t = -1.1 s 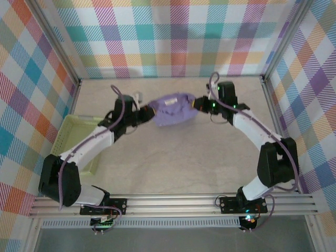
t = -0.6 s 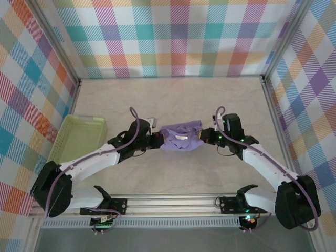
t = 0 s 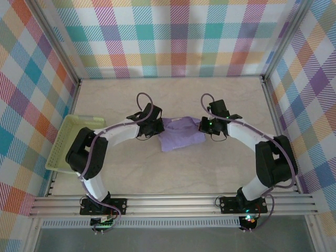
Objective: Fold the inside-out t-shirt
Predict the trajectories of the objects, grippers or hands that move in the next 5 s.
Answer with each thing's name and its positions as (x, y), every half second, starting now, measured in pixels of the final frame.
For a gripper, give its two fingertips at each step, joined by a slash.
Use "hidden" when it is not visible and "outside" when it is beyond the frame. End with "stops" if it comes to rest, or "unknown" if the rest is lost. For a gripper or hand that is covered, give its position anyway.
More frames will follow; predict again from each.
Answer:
robot's left gripper: (159, 129)/(159, 128) (150, 130)/(159, 127) (165, 128)/(176, 127) (169, 124)/(178, 123) (166, 124)/(178, 122) (162, 139)/(174, 138) (164, 141)/(176, 140) (163, 140)/(175, 139) (159, 139)/(171, 137) (156, 138)/(168, 137) (128, 137)/(142, 132)
robot's right gripper: (201, 128)/(202, 128) (197, 122)/(208, 124) (195, 138)/(206, 140) (197, 136)/(202, 137) (199, 134)/(207, 136) (192, 112)/(201, 112) (195, 112)/(198, 112) (195, 113)/(202, 112) (187, 134)/(199, 133) (189, 131)/(204, 132) (175, 135)/(191, 132)

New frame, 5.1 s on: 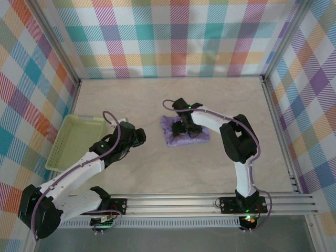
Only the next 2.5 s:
purple t-shirt: (185, 130) (230, 101) (233, 99) stops
robot's left gripper: (126, 138)/(140, 133) (121, 137)/(136, 132) (119, 138)/(136, 133) (110, 131)/(130, 131) (110, 126)/(129, 127) (107, 125)/(124, 124)
robot's right gripper: (179, 133)/(195, 131) (223, 101)/(240, 99) (209, 105)/(226, 102) (217, 125)/(235, 126) (219, 123)/(237, 122) (221, 121)/(239, 121)

